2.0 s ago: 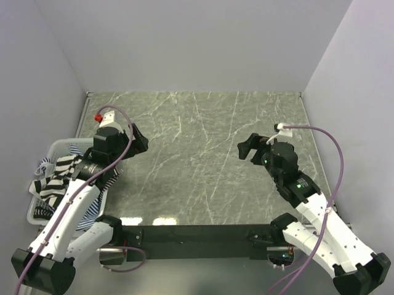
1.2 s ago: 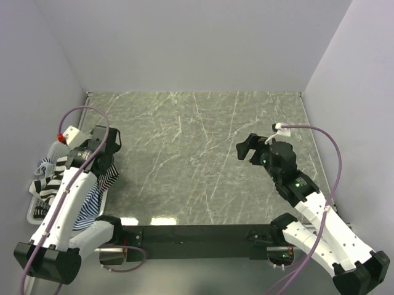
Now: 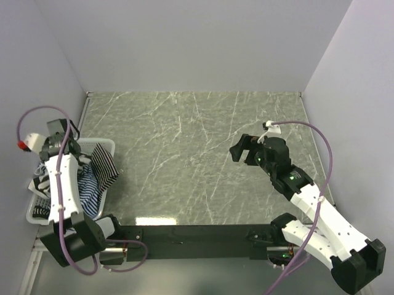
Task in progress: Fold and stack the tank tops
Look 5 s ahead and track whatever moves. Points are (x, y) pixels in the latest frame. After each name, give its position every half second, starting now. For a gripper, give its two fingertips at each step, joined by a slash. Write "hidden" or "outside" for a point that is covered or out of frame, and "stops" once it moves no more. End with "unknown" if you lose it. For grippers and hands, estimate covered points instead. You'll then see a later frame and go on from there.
black and white wide-striped tank top: (58, 173) (74, 120) (161, 134) (201, 155) (201, 155) (201, 155) (201, 155) (216, 141) (224, 130) (232, 120) (236, 116)
robot's left gripper: (68, 163)/(68, 163) (53, 94)/(53, 94) (169, 106)/(169, 106) (165, 141)/(179, 134) (174, 147)/(184, 142) (176, 148)/(184, 144) (179, 146)/(180, 146) (176, 138)/(184, 134) (188, 141)/(199, 136) (200, 141)/(211, 136) (205, 145)/(216, 143)
robot's right gripper: (231, 148)/(249, 150) (231, 143)/(249, 145) (235, 135)/(254, 139) (231, 139)/(250, 143) (219, 151)/(232, 154) (217, 149)/(224, 151) (221, 142)/(221, 142) (227, 103)/(227, 103) (234, 77)/(234, 77) (239, 66)/(239, 66) (240, 66)/(240, 66)

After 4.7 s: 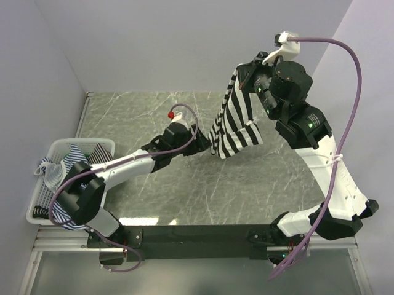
black and white wide-striped tank top: (236, 118) (236, 114) (236, 113) (239, 114) (229, 113) (215, 111) (201, 108) (203, 98) (233, 106) (240, 135) (223, 159)
robot's left gripper: (200, 147)/(211, 143) (210, 142)/(222, 141) (206, 137)/(216, 136) (207, 136)/(216, 135) (215, 134)/(217, 134) (200, 127)/(200, 127) (157, 76)/(157, 76) (151, 56)/(151, 56) (208, 103)/(208, 103) (182, 119)/(182, 119) (157, 132)/(157, 132)
robot's right gripper: (240, 65)/(240, 65) (240, 66)/(240, 66) (241, 66)/(241, 66) (244, 65)/(244, 65) (245, 66)/(245, 66) (250, 68)/(250, 68) (263, 72)/(263, 72) (258, 59)/(258, 59) (281, 64)/(281, 64) (295, 80)/(295, 80) (291, 125)/(291, 125)

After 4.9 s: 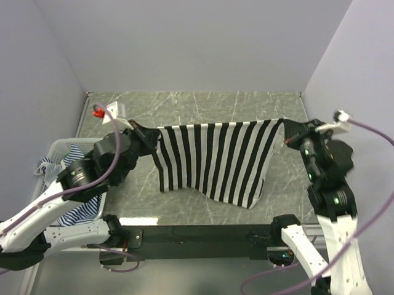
black and white wide-striped tank top: (217, 160) (240, 158) (239, 158) (214, 155) (209, 154) (209, 154) (208, 154) (208, 154) (208, 153) (209, 151) (209, 150)
robot's left gripper: (159, 129)/(159, 129) (167, 140)/(167, 140) (183, 144)/(183, 144) (156, 169)/(156, 169) (158, 167)/(158, 167) (152, 160)/(152, 160) (150, 160)/(150, 160) (151, 160)/(151, 160) (151, 159)/(151, 159) (152, 159)/(152, 159) (154, 150)/(154, 150)
robot's right gripper: (286, 119)/(286, 119) (307, 131)/(307, 131) (264, 83)/(264, 83) (207, 106)/(207, 106) (209, 92)/(220, 95) (207, 148)/(218, 149) (203, 203)/(212, 202) (210, 210)/(222, 210) (216, 202)/(219, 202) (222, 182)/(223, 182) (213, 173)/(220, 172)

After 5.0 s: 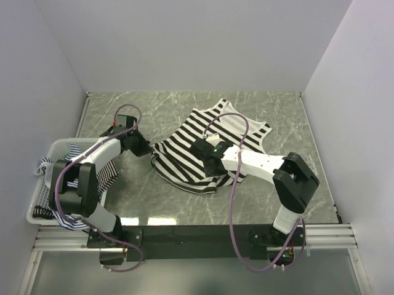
black and white wide-striped tank top: (209, 150) (209, 150) (209, 150) (209, 150) (209, 151) (209, 151) (209, 152) (212, 153) (212, 118) (213, 81) (206, 70)
robot's left gripper: (154, 150)/(154, 150) (153, 149)/(153, 149) (153, 149)/(153, 149) (153, 149)/(153, 149) (153, 149)/(153, 149) (153, 150)/(153, 150) (152, 151)/(152, 151) (152, 158)/(152, 158) (158, 139)/(158, 139) (163, 34)/(163, 34) (149, 32)/(149, 32)
robot's right gripper: (212, 173)/(220, 172) (221, 182)/(227, 183) (209, 186)/(217, 188) (206, 187)/(215, 189) (215, 192)/(226, 195) (217, 194)/(226, 196) (218, 196)/(219, 196) (228, 202)/(228, 202) (245, 152)/(245, 152) (266, 44)/(266, 44) (263, 39)/(263, 39)

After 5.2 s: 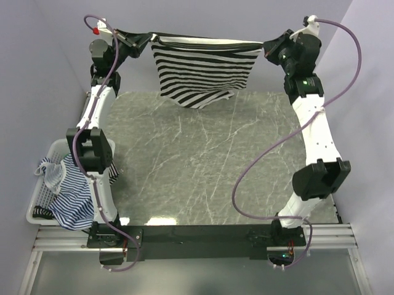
black and white wide-striped tank top: (204, 68) (209, 65) (204, 57) (203, 52) (204, 106) (198, 139) (197, 143) (196, 148) stops
robot's left gripper: (151, 34)/(151, 34) (150, 17)/(150, 17) (145, 8)/(145, 8) (145, 8)/(145, 8) (161, 98)/(161, 98) (163, 163)/(163, 163) (156, 182)/(156, 182) (149, 185)/(149, 185) (148, 187)/(148, 187) (147, 185)/(148, 184) (146, 179)/(147, 177)
robot's right gripper: (265, 43)/(265, 43) (276, 22)/(276, 22) (270, 2)/(270, 2) (269, 3)/(269, 3) (250, 106)/(250, 106) (242, 173)/(242, 173) (242, 183)/(242, 183) (242, 194)/(242, 194) (243, 196)/(243, 196) (243, 193)/(243, 193) (243, 184)/(243, 184)

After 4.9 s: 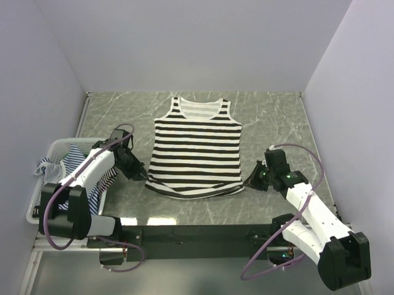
robot's left gripper: (146, 179)/(148, 177) (143, 176)/(145, 174) (163, 172)/(167, 169) (168, 173)/(172, 170) (169, 165)/(172, 162) (159, 161)/(162, 158) (157, 160)/(163, 156) (183, 164)/(190, 163) (204, 196)/(211, 198) (211, 204)/(217, 207) (211, 208)/(215, 210)
robot's right gripper: (244, 184)/(244, 184) (245, 185)/(245, 185) (241, 188)/(249, 193) (231, 129)/(241, 133) (233, 124)/(241, 126) (239, 133)/(247, 134) (247, 143)/(252, 144) (249, 149)/(256, 152) (250, 142)/(256, 146) (249, 144)/(254, 147) (249, 144)/(252, 145)

